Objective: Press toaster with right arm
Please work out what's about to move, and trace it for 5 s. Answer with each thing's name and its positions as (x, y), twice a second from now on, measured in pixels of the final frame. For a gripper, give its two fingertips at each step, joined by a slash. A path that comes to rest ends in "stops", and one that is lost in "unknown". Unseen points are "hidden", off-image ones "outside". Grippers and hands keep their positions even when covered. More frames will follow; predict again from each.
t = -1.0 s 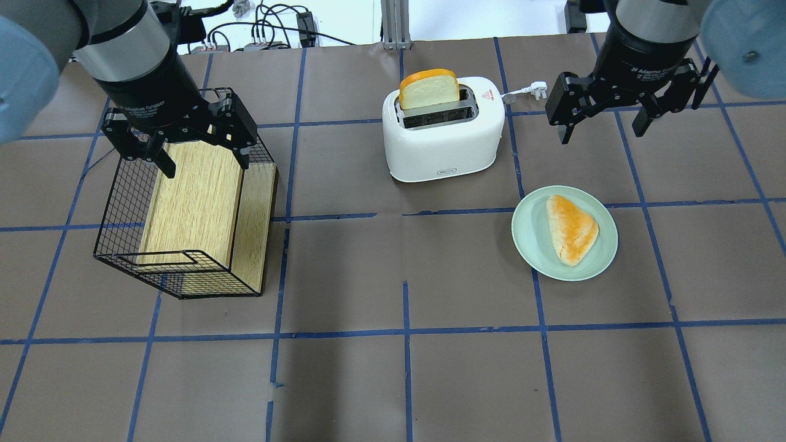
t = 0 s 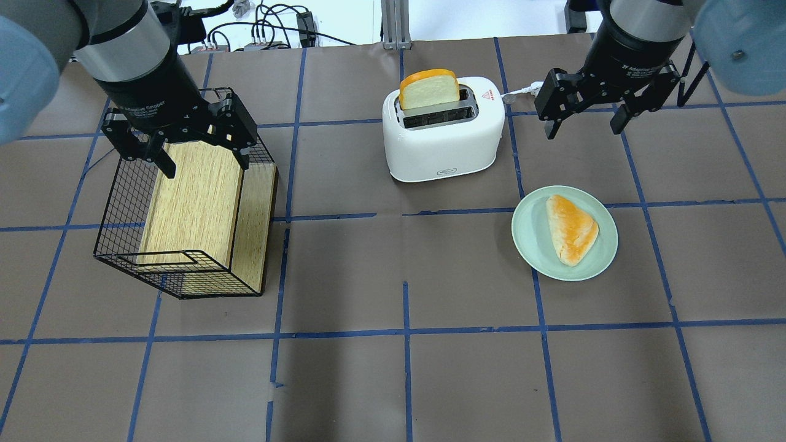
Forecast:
robot's right gripper: (550, 134)/(610, 130) (553, 122)/(582, 121) (570, 109)/(570, 109) (571, 108)/(571, 108) (571, 106)/(571, 106) (558, 83)/(558, 83) (531, 87)/(532, 87) (521, 96)/(521, 96) (515, 103)/(515, 103) stops

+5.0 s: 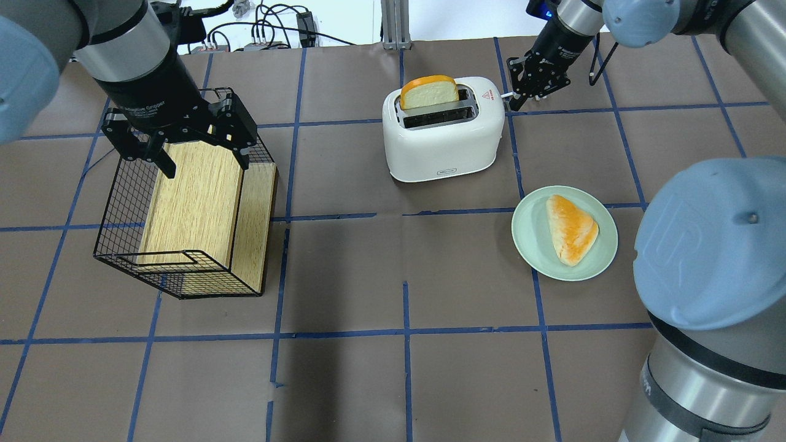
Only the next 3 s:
robot's right gripper: (513, 108)/(513, 108) (511, 113)/(511, 113) (510, 115)/(510, 115) (512, 107)/(512, 107) (527, 65)/(555, 62) (520, 62)/(571, 50) (541, 108)/(598, 93)

